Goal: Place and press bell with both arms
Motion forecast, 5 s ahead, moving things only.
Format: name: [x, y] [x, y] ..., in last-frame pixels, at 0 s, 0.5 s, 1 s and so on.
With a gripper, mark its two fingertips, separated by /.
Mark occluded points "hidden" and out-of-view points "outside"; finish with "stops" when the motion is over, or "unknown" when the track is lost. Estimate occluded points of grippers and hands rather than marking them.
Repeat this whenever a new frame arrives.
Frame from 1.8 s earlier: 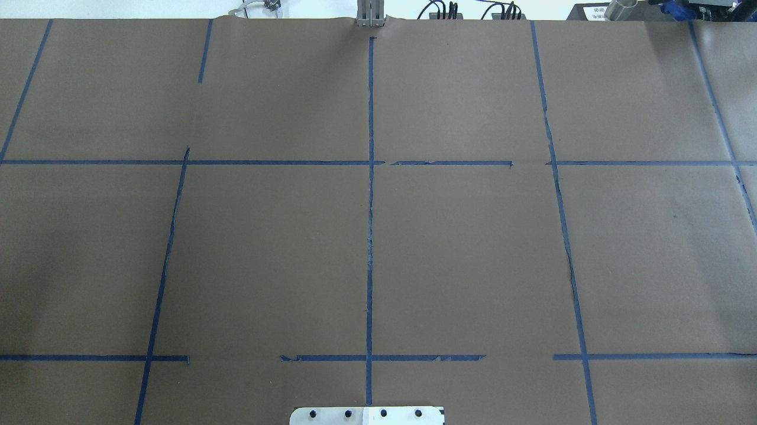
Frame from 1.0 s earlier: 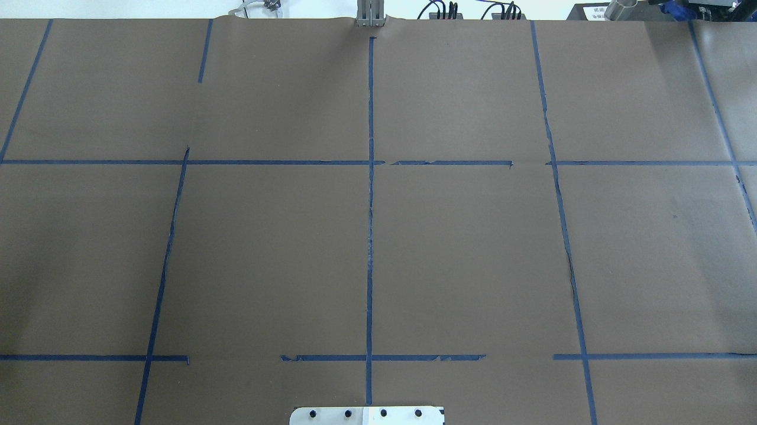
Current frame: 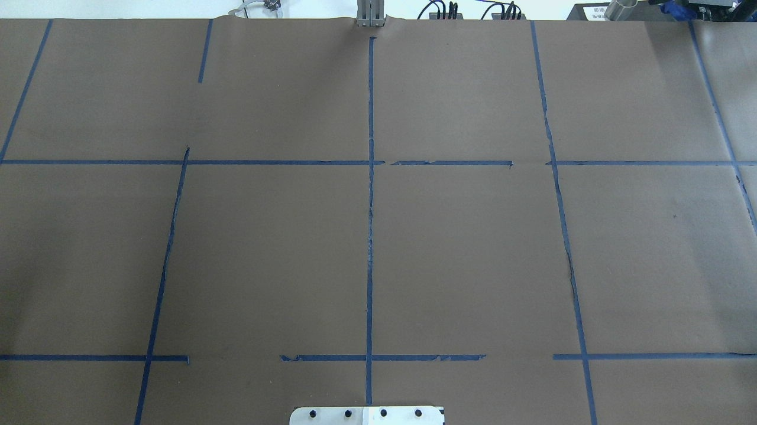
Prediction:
light blue bell: hidden hidden [50, 296] [142, 253] [251, 204] [307, 194] [363, 184] [375, 194] [374, 198] stops
robot's left gripper: outside outside [9, 313]/[34, 315] [134, 240]/[160, 237] [239, 199]/[270, 195] [322, 175]/[353, 174] [357, 187]/[387, 187] [358, 192]/[388, 192] [358, 196]/[387, 195] [355, 197]/[386, 196] [349, 189]/[391, 187]

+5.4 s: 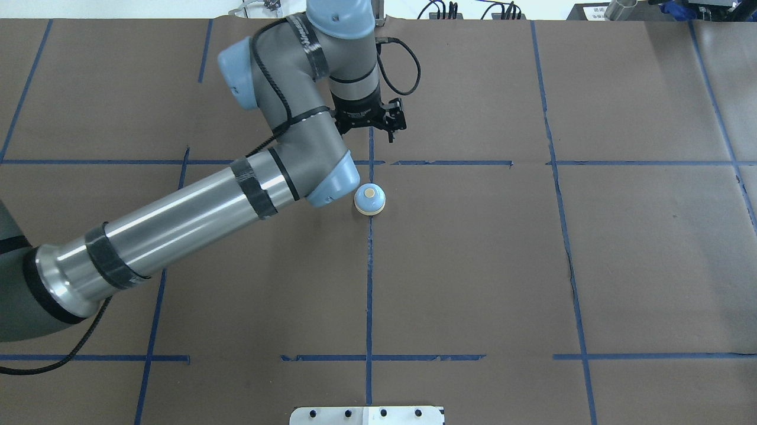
robot's left gripper: [343, 148]/[388, 143] [268, 124]/[314, 119] [135, 115]/[182, 120] outside outside outside stops
robot's right gripper: outside outside outside outside outside [659, 145]/[706, 151] [485, 154]/[516, 162] [403, 167]/[403, 167] [368, 177]/[368, 177] [368, 185]/[368, 185] [369, 188]/[369, 188]

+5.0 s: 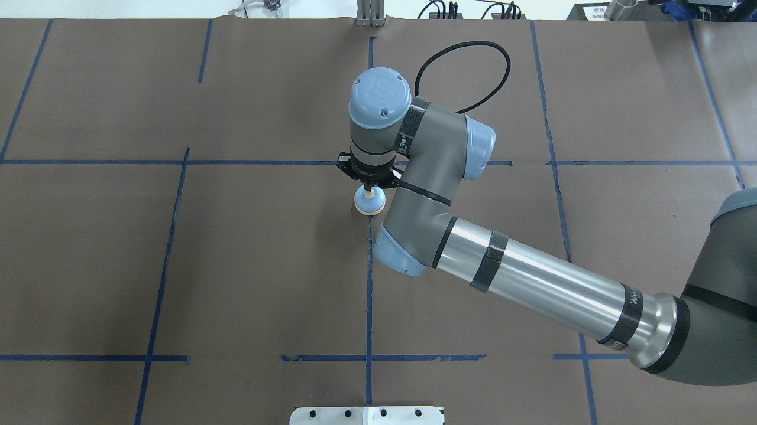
robot's right gripper: [369, 188]/[369, 188] [369, 190]/[369, 190] [382, 173]/[382, 173] [481, 162]/[481, 162] [643, 155]/[667, 157] outside outside outside outside outside outside

